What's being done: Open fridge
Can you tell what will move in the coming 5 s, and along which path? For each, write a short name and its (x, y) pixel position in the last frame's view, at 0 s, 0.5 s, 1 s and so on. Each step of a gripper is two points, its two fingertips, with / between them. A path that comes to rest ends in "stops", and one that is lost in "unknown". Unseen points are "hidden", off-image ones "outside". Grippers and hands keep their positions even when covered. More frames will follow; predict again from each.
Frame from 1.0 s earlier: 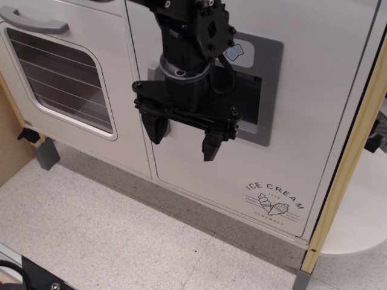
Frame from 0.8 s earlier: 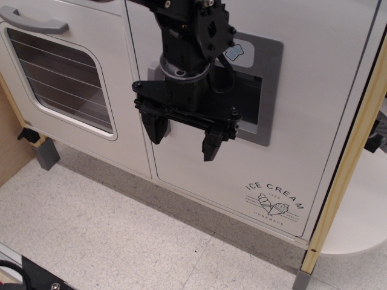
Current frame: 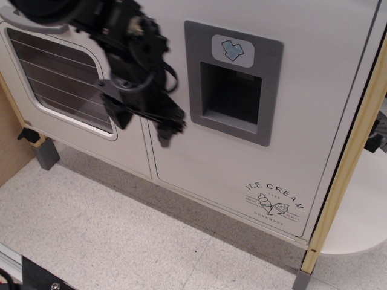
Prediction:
white toy fridge door: (245, 94) (245, 94) (245, 94) (243, 95) (239, 98) (227, 109) stops
black robot gripper: (122, 129)/(164, 146) (116, 111)/(154, 126) (129, 101)/(165, 115) (138, 106)/(161, 116) (137, 115)/(150, 120) (119, 148)/(134, 154) (67, 152)/(100, 169) (36, 95)/(49, 89) (13, 48)/(18, 33) (26, 42)/(77, 30) (58, 52)/(109, 40)

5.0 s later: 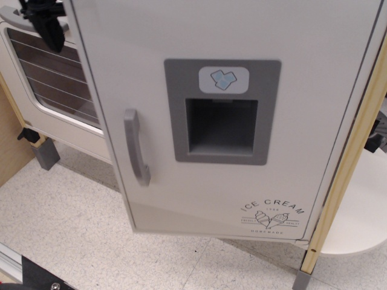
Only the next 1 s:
white toy fridge door: (225, 110) (219, 127) (227, 156)
black robot gripper: (58, 52)/(109, 40) (48, 90)/(101, 76) (68, 132)/(120, 112)

